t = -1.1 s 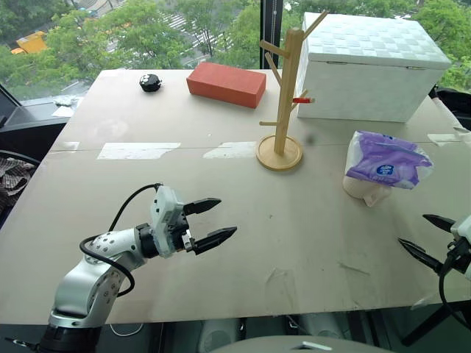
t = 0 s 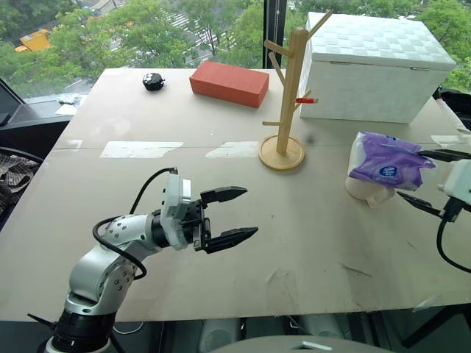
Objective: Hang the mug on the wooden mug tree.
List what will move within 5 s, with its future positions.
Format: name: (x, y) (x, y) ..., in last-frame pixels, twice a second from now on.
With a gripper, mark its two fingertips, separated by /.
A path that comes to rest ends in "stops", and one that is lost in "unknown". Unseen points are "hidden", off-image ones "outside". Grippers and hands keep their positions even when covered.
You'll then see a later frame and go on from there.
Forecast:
purple tissue pack: (388, 160) (404, 149) (423, 135) (437, 139) (421, 166) (421, 165) (421, 165) (420, 165) (417, 164) (415, 164) (412, 165)
pale pink mug: (372, 177) (372, 177) (372, 177) (372, 177) (372, 177) (371, 177) (369, 176) (368, 176) (365, 176) (350, 156) (327, 128)
left gripper: (247, 190)/(258, 228) (250, 188)/(261, 227) (252, 185)/(263, 226) (257, 175)/(270, 215) (263, 163)/(280, 202) (258, 179)/(271, 219) (253, 193)/(263, 235) (253, 192)/(263, 233) (250, 187)/(262, 228) (232, 180)/(250, 214) (206, 172)/(229, 201)
right gripper: (417, 152)/(397, 191) (421, 147)/(407, 176) (432, 141)/(422, 157) (443, 147)/(434, 158) (431, 175)/(418, 185) (422, 174)/(400, 191) (397, 184)/(373, 193) (393, 182)/(377, 191) (391, 177)/(384, 181) (378, 147)/(373, 152) (350, 112)/(347, 119)

